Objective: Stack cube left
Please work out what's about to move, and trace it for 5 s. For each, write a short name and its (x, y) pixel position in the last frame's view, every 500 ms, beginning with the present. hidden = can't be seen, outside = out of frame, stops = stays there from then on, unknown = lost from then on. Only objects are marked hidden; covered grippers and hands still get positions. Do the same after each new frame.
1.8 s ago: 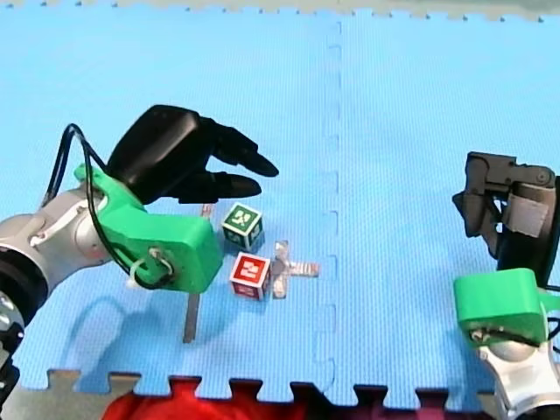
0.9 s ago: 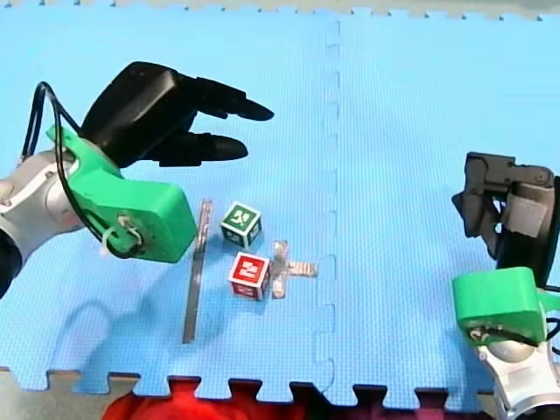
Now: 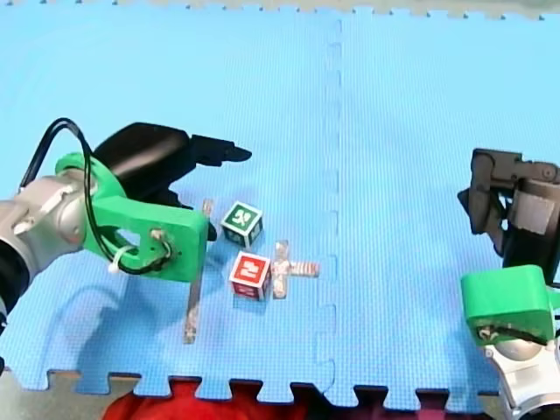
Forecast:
green cube: (242, 226) (242, 226) (242, 228) (242, 233) (240, 236) (237, 234) (251, 191) (261, 108) (262, 106) (258, 145) (233, 170)
robot's left hand: (181, 219) (190, 233) (192, 246) (194, 247) (195, 244) (191, 243) (204, 207) (217, 117) (214, 119) (211, 152) (185, 177)

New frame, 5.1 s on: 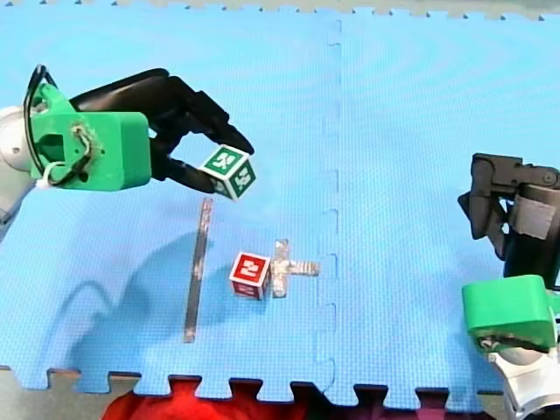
green cube: (228, 172) (221, 205) (234, 205) (245, 212) (245, 235) (237, 245) (238, 240) (242, 238) (249, 243) stops
robot's left hand: (178, 180) (172, 210) (189, 213) (202, 226) (199, 244) (189, 248) (186, 246) (197, 240) (205, 242) stops
robot's right hand: (444, 185) (446, 183) (442, 184) (440, 181) (442, 178) (441, 179) (440, 180) (436, 179) (432, 178) stops

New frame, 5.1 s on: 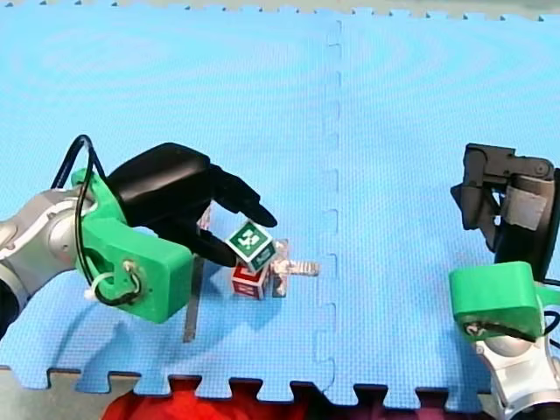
green cube: (251, 246) (251, 249) (252, 250) (250, 251) (250, 252) (249, 256) (247, 260) (247, 261) (250, 257) (252, 253) (255, 254)
robot's left hand: (206, 245) (207, 248) (207, 248) (206, 249) (205, 249) (203, 254) (205, 261) (208, 264) (211, 261) (222, 255) (201, 269)

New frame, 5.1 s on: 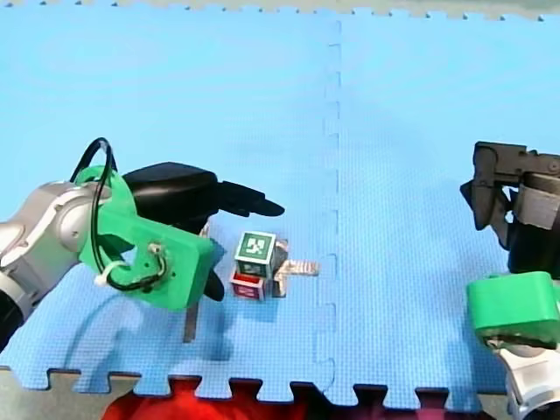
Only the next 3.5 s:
robot's left hand: (198, 271) (194, 271) (142, 252) (131, 244) (178, 210) (157, 192) (156, 184) (153, 168)
robot's right hand: (445, 175) (445, 174) (443, 177) (446, 179) (441, 181) (461, 191) (471, 192) (459, 194)

